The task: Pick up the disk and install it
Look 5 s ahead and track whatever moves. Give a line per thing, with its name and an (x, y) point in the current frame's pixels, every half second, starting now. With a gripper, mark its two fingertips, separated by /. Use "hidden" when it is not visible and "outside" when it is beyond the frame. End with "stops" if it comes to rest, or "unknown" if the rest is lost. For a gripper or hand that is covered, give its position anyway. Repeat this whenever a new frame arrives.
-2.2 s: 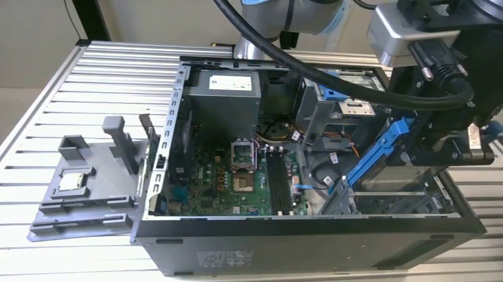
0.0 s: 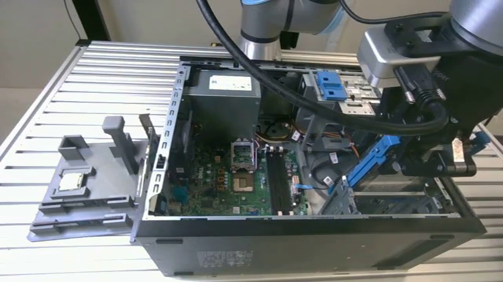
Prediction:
hard disk in blue caddy: (385, 176) (380, 183) (375, 191) (373, 195) stops
gripper: (388, 161)/(388, 161) (381, 128)/(408, 187) (382, 125)/(410, 184) (389, 155)/(389, 155) (390, 152)/(390, 152) (395, 149)/(395, 149) (395, 149)/(395, 149) (386, 115)/(415, 170) (386, 110)/(414, 163) (395, 112)/(425, 164) (404, 118)/(439, 169)

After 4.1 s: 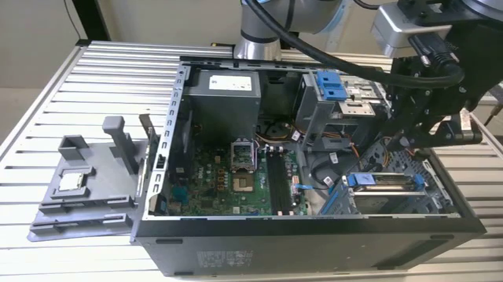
gripper: (387, 110)/(416, 162) (397, 113)/(428, 165) (406, 119)/(442, 170) (413, 123)/(453, 173) (416, 124)/(457, 173) (417, 123)/(457, 170) (414, 122)/(454, 167) (413, 122)/(454, 165) (412, 125)/(454, 167) (407, 125)/(450, 167) (404, 120)/(444, 162)

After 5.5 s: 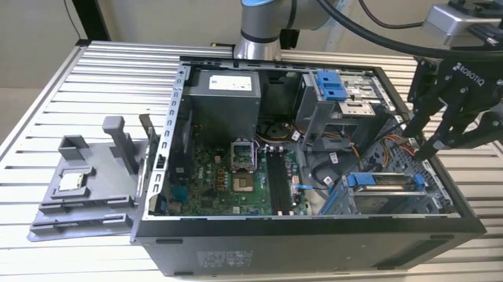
gripper: (410, 117)/(448, 160) (413, 121)/(452, 164) (410, 123)/(448, 166) (412, 124)/(452, 167) (413, 125)/(453, 167) (412, 126)/(454, 168) (412, 127)/(455, 169) (412, 127)/(454, 169) (411, 126)/(453, 168) stops

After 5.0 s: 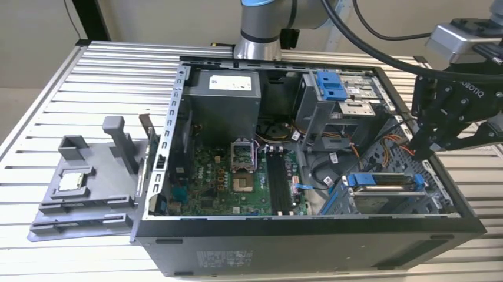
gripper: (410, 125)/(451, 166) (410, 125)/(451, 166) (424, 151)/(424, 151) (424, 151)/(424, 151) (424, 151)/(424, 151) (424, 151)/(424, 151) (424, 152)/(424, 152) (423, 155)/(423, 155) (419, 157)/(419, 157) (415, 157)/(415, 157) (415, 157)/(415, 157)

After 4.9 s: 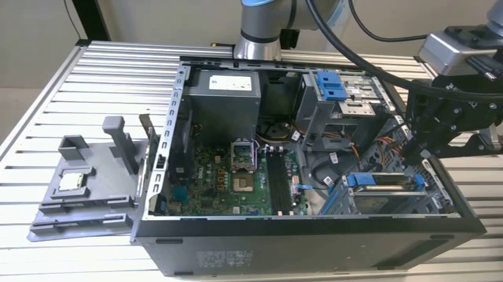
gripper: (415, 157)/(415, 157) (415, 158)/(415, 158) (415, 160)/(415, 160) (413, 160)/(413, 160) (414, 161)/(414, 161) (412, 163)/(412, 163) (410, 164)/(410, 164) (409, 165)/(409, 165) (413, 166)/(413, 166) stops

